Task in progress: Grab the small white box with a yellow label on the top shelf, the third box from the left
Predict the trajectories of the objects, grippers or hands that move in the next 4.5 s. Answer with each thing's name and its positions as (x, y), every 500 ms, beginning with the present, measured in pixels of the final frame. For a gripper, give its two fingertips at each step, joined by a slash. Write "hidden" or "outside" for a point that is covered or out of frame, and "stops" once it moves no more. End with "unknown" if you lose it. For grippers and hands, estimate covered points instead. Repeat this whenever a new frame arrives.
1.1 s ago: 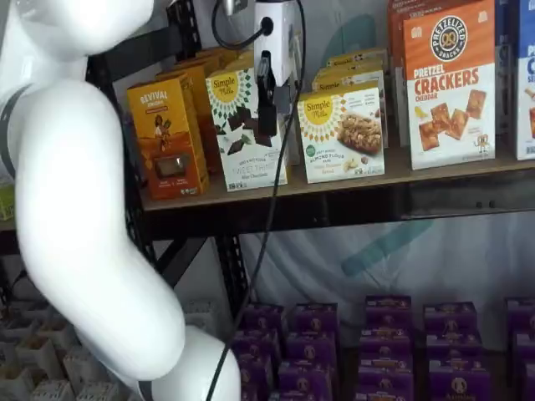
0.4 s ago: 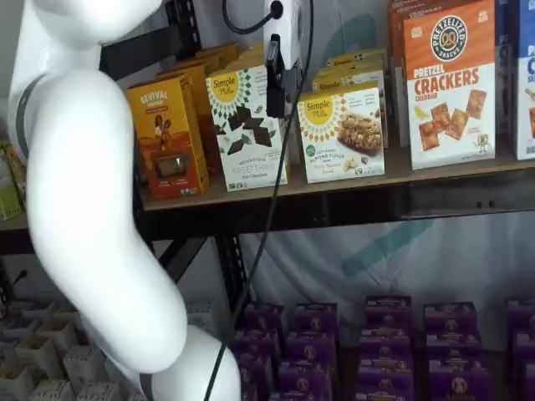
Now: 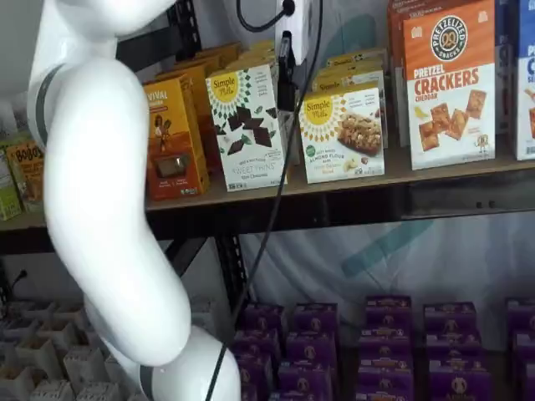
white and yellow Simple Mills almond flour bars box: (342, 133) (342, 133) (342, 133) (342, 133) (342, 133) (341, 133) (341, 134) (340, 134) (336, 137) (330, 148)
gripper: (285, 108)/(296, 85) (303, 107)/(311, 82) (310, 116)/(318, 98) (312, 124)/(319, 107) (312, 127)/(318, 113) (313, 127)/(317, 115) (314, 126)/(317, 117) (313, 126)/(316, 118) (310, 126)/(313, 118) (300, 132)/(304, 125)

